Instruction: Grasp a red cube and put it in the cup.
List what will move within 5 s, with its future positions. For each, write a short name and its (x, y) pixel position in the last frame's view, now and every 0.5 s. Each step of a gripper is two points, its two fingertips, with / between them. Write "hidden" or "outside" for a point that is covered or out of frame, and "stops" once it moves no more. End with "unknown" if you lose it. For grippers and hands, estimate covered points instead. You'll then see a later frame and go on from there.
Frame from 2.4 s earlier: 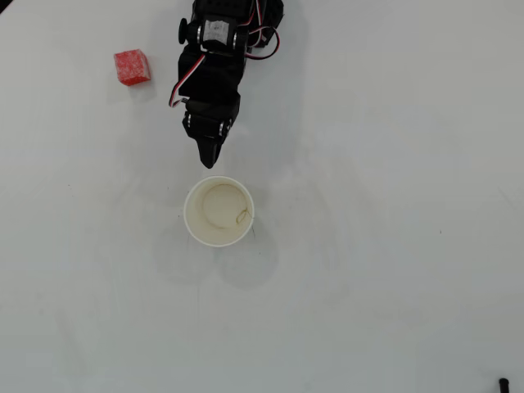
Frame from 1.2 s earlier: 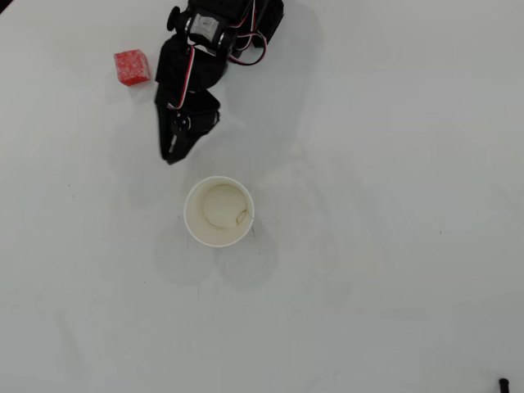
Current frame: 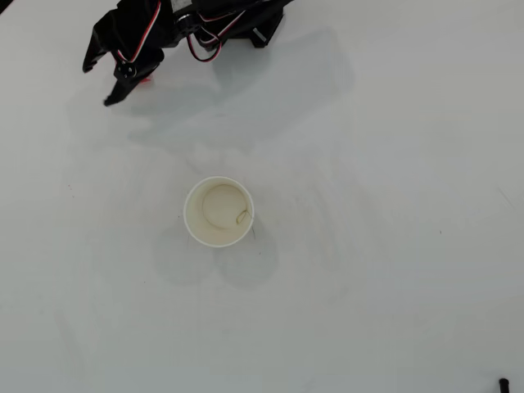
red cube: (132, 67) (132, 67) (132, 67) (132, 67) (132, 67) (132, 67) (125, 63) (120, 58) (84, 95) (109, 158) (164, 196)
black robot gripper: (85, 70)/(106, 104) (100, 53)/(133, 103) (113, 45)/(150, 101) (123, 44)/(159, 98) (117, 44)/(150, 95) (112, 44)/(145, 94) (117, 42)/(140, 80) (118, 42)/(135, 69) (81, 75)/(99, 104) (102, 138)/(126, 162) (151, 179)/(181, 194)

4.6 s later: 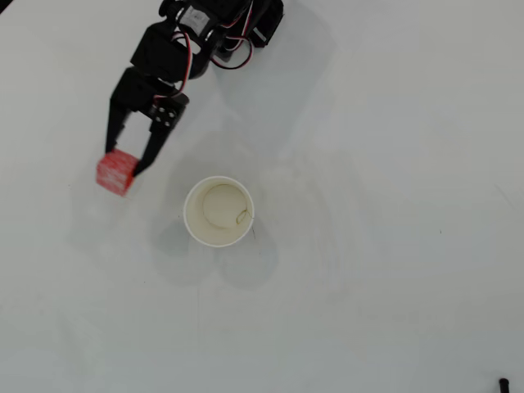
red cube: (117, 172) (175, 201) (206, 209) (212, 212) (209, 210) (216, 211) (221, 212) stops
black robot gripper: (109, 152)/(134, 174) (162, 186)/(193, 199) (191, 196)/(224, 205) (196, 198)/(229, 209) (193, 195)/(226, 206) (181, 192)/(220, 207) (161, 178)/(188, 192) (151, 162)/(155, 169) (185, 164)/(185, 166) (211, 164)/(211, 165) (211, 164)/(212, 165)

